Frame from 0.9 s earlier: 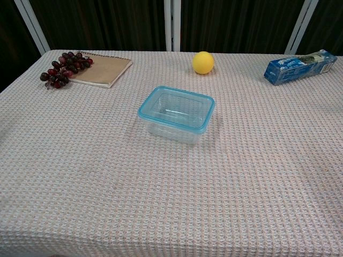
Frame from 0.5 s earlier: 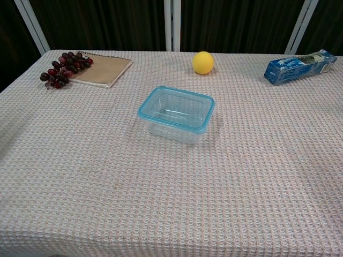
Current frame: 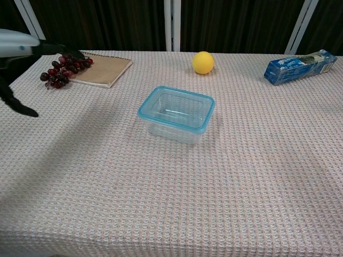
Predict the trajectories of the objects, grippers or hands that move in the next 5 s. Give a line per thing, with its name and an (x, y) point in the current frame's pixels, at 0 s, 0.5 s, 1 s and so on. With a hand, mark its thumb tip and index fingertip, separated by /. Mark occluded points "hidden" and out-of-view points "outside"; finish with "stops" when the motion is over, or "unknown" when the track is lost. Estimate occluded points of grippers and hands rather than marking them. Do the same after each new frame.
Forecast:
clear plastic container: (176, 116) (176, 116) (176, 116) (179, 116) (189, 114) (196, 118) stops
blue translucent lid: (177, 109) (177, 109) (177, 109) (180, 109) (189, 106) (197, 111) (198, 111) (198, 111) (199, 112) (198, 111) (197, 109)
left robot hand: (37, 115)/(84, 58) (124, 125)/(171, 86) (140, 122)/(181, 85) (148, 124)/(186, 88) (160, 124)/(188, 89) (171, 129)/(194, 93) (173, 131)/(195, 93) stops
right robot hand: outside outside outside outside (337, 112)/(311, 71) (263, 128)/(239, 94) (240, 139)/(215, 104) (232, 139)/(208, 104) (228, 137)/(205, 102) (226, 133)/(202, 97) (223, 126)/(203, 95)

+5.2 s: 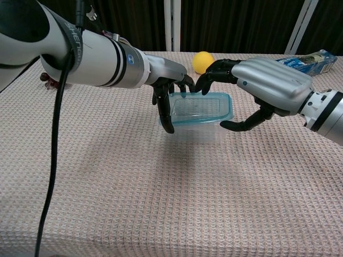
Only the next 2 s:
clear plastic container: (196, 118) (200, 121) (208, 122) (224, 122) (224, 122)
blue translucent lid: (197, 109) (199, 107) (212, 97) (257, 63) (278, 60)
left robot hand: (171, 132)/(193, 94) (165, 129)/(189, 88) (145, 118)/(171, 72) (85, 96)/(105, 44) (33, 90)/(47, 34)
right robot hand: (221, 124)/(204, 94) (217, 111)/(205, 100) (224, 96)/(215, 93) (265, 54)/(258, 46) (285, 51)/(281, 41)

